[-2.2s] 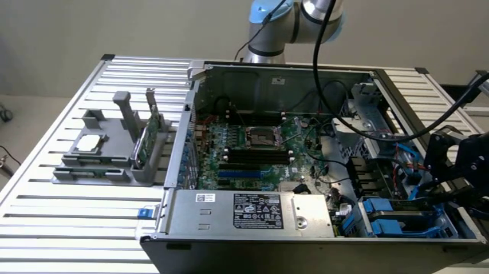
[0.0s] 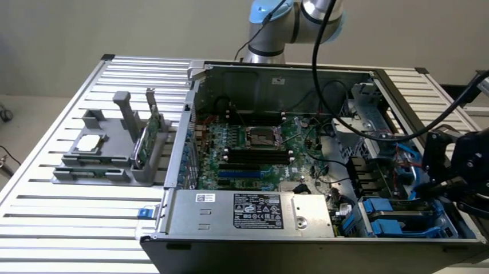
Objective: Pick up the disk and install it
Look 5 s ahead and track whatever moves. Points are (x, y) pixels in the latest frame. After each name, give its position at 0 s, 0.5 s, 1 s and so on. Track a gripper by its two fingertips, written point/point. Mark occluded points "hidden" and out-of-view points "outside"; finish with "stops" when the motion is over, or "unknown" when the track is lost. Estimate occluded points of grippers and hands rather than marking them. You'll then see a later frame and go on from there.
gripper: (422, 195)/(418, 191) (418, 194)/(415, 190) (416, 193)/(413, 189) (416, 190)/(413, 186) (415, 189)/(412, 184) (414, 189)/(411, 185) (415, 194)/(412, 190) (417, 200)/(414, 195) (419, 203)/(416, 198) stops

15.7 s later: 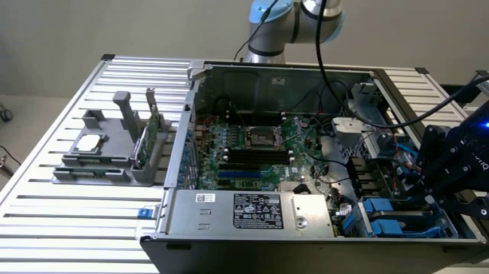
gripper: (414, 202)/(412, 198) (413, 203)/(412, 198) (412, 203)/(410, 199) (412, 204)/(410, 199) (411, 204)/(409, 200) (411, 204)/(409, 200) (411, 205)/(409, 199) (415, 205)/(410, 195) (422, 199)/(417, 189) (431, 192)/(426, 182) (430, 186)/(425, 176)

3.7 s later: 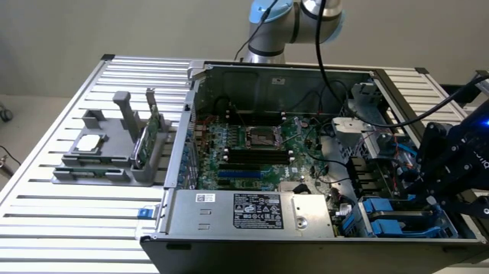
gripper: (417, 203)/(413, 193) (426, 196)/(421, 186) (433, 190)/(428, 179) (426, 183)/(420, 173) (416, 179)/(411, 169) (415, 180)/(410, 170) (414, 180)/(409, 170) (414, 180)/(410, 171) stops

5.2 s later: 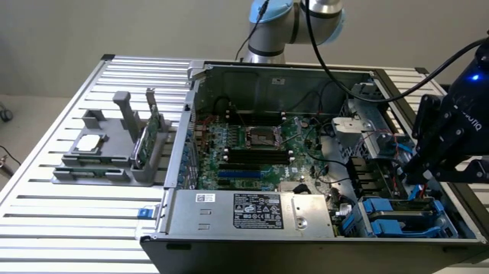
gripper: (414, 184)/(410, 175) (415, 185)/(410, 175) (412, 182)/(410, 178) (409, 182)/(408, 178) (409, 184)/(407, 180) (408, 188)/(406, 184) (408, 192)/(406, 188) (409, 195)/(407, 190) (409, 197)/(407, 193) stops

